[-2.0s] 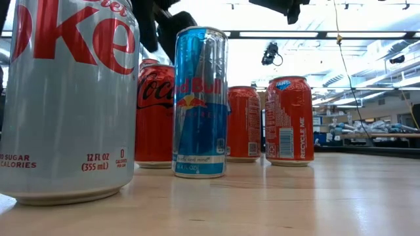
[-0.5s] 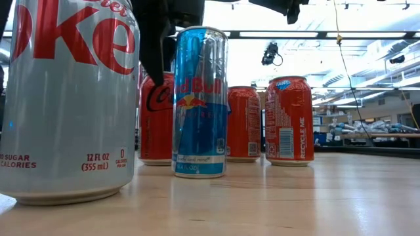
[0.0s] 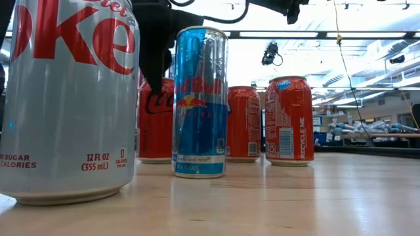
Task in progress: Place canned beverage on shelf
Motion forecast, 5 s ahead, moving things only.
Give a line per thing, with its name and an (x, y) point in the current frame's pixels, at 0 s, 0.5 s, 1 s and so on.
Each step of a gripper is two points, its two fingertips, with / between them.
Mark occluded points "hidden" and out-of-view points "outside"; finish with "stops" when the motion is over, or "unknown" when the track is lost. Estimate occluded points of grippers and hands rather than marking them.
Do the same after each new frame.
red Coca-Cola Zero can: (158, 121) (161, 121) (162, 121) (163, 121) (161, 121) (159, 121) (157, 121) (156, 121) (155, 121) (150, 121) (149, 121)
robot's left gripper: (162, 104)/(160, 101) (158, 102)/(164, 97) (175, 84)/(152, 78) (183, 84)/(149, 78) (186, 94)/(151, 89) (181, 98)/(153, 94) (179, 98)/(179, 91) (181, 92)/(160, 89) (178, 93)/(146, 91) (170, 93)/(134, 91) (166, 99)/(152, 94)

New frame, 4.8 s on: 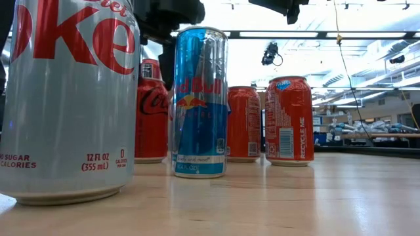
red Coca-Cola Zero can: (146, 121) (152, 122) (153, 122) (150, 122) (150, 122) (149, 122) (142, 122) (136, 121) (137, 121) (141, 103) (143, 84)
robot's left gripper: (169, 96)/(140, 92) (168, 100)/(174, 95) (179, 100)/(174, 94) (173, 98)/(149, 96) (170, 91)/(137, 88) (170, 90)/(136, 89) (163, 103)/(122, 104) (153, 115)/(112, 118) (150, 115)/(123, 119) (148, 102)/(124, 103) (154, 69)/(136, 65)

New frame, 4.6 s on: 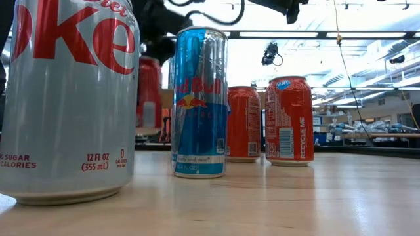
red Coca-Cola Zero can: (142, 96) (143, 79) (144, 62) (146, 55) (150, 60) (139, 60) (130, 62) (136, 64) (140, 66) (143, 67) (144, 68)
robot's left gripper: (151, 92)/(129, 92) (151, 63)/(135, 58) (141, 43)/(134, 38) (147, 57)/(143, 55) (148, 60)/(144, 56) (138, 61)/(133, 56) (131, 60)/(124, 57) (139, 62)/(131, 60) (144, 67)/(137, 66) (144, 66)/(136, 67) (143, 60)/(133, 66)

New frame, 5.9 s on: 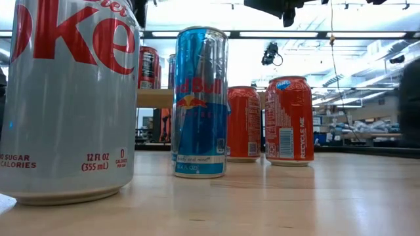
robot's left gripper: (145, 30)/(136, 42) (161, 28)/(149, 16) (168, 56)/(153, 49) (169, 38)/(145, 25) outside outside (156, 3)/outside (154, 10)/outside stops
robot's right gripper: outside/(244, 3) outside/(244, 3) outside/(243, 3) (226, 29)/(230, 38) (234, 48)/(233, 53) (234, 73)/(230, 76) (220, 59)/(222, 63) (211, 67)/(219, 71) (204, 72)/(213, 78) (219, 64)/(221, 74) (231, 79)/(232, 87)

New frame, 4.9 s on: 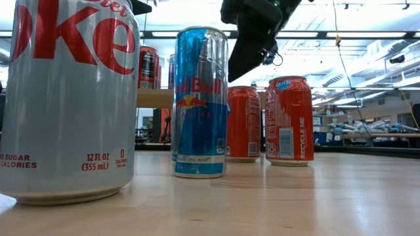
orange soda can: (242, 124) (242, 124) (240, 124) (241, 111) (242, 99) (243, 85) (245, 65) (245, 61) (248, 67) stops
robot's right gripper: (227, 71)/(228, 82) (236, 92)/(236, 98) (234, 92)/(236, 97) (234, 91)/(239, 97) (235, 76)/(239, 85) (238, 52)/(242, 65) (244, 32)/(248, 46) (244, 34)/(250, 46) (246, 43)/(253, 52) (241, 45)/(249, 55) (239, 32)/(247, 44)

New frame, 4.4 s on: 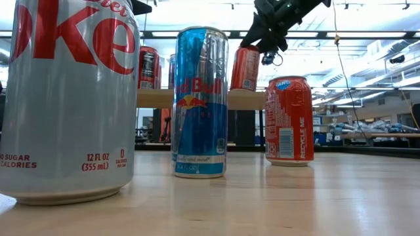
orange soda can: (245, 69) (245, 69) (245, 69) (244, 69) (238, 70) (232, 71) (230, 73) stops
robot's right gripper: (241, 45)/(249, 54) (237, 37)/(246, 49) (254, 43)/(260, 52) (241, 71)/(253, 74) (231, 75)/(245, 79) (237, 74)/(251, 78) (229, 72)/(243, 78) (228, 69)/(242, 75) (229, 67)/(244, 73) (228, 69)/(242, 75) (231, 53)/(239, 66)

